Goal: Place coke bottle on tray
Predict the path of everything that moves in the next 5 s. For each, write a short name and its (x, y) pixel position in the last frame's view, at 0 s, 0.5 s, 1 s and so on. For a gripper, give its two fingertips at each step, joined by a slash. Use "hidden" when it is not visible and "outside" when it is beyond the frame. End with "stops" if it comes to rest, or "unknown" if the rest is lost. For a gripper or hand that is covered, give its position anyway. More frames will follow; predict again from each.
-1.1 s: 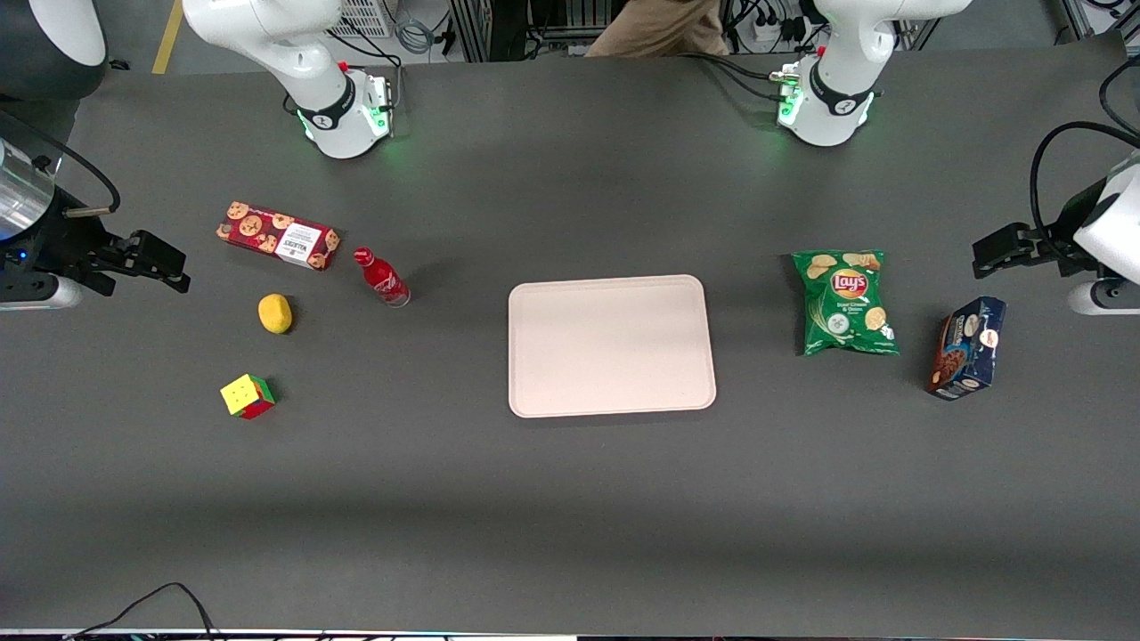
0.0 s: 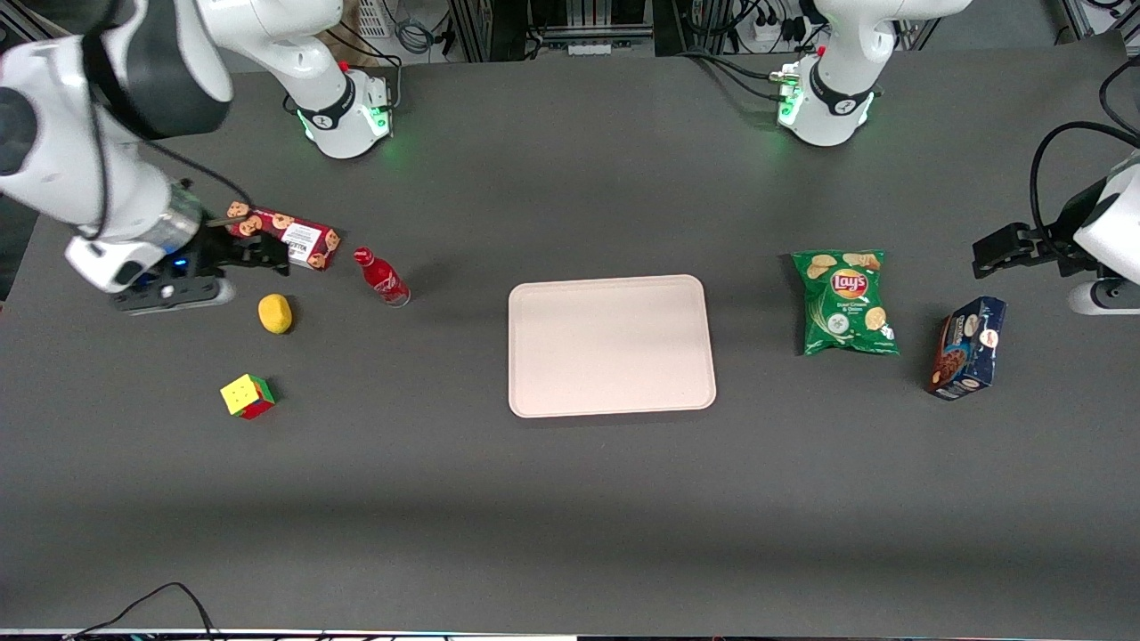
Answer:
red coke bottle: (383, 278) (383, 278) (383, 278) (383, 278) (383, 278) (382, 277) (378, 273) (376, 269) (436, 270) (496, 272) (527, 295)
left gripper: (289, 269)/(287, 249) (355, 245)/(356, 227) (377, 246)/(377, 228) (389, 247)/(389, 230) (391, 251)/(392, 234) (390, 254)/(392, 237) (383, 251)/(385, 238) (377, 248)/(379, 239) (439, 250)/(441, 241) (500, 253)/(504, 243) (532, 283)/(536, 272)

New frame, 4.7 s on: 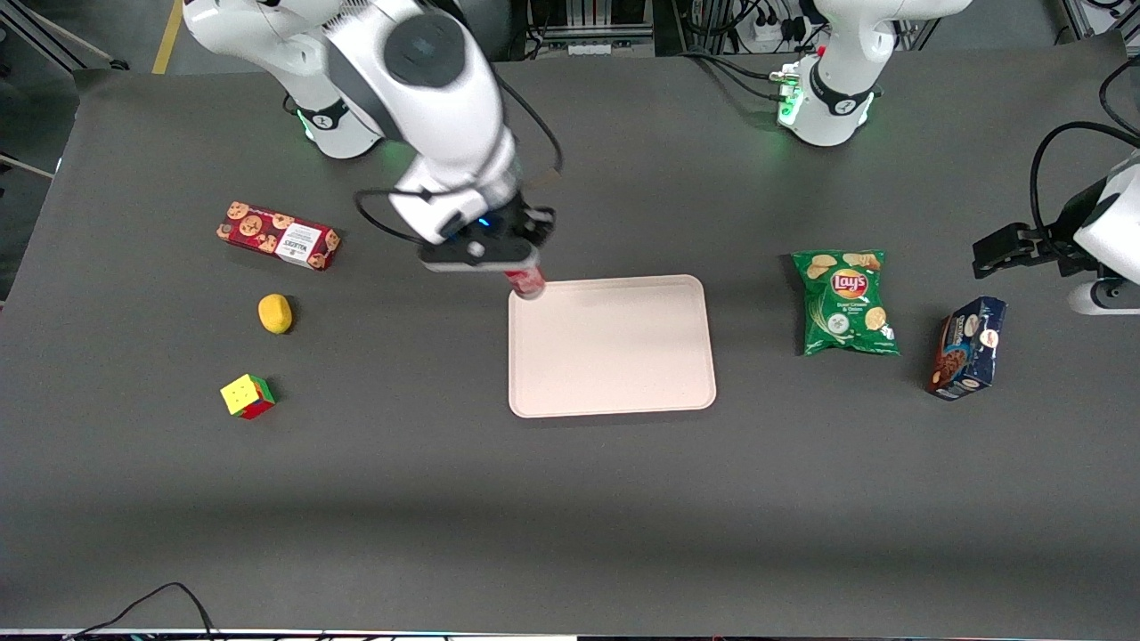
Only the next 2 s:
red coke bottle: (522, 272) (531, 313) (539, 354) stops
left gripper: (527, 255)/(531, 244) (536, 306)/(540, 293) (545, 357)/(548, 343) (528, 354)/(533, 338) (513, 349)/(520, 331)

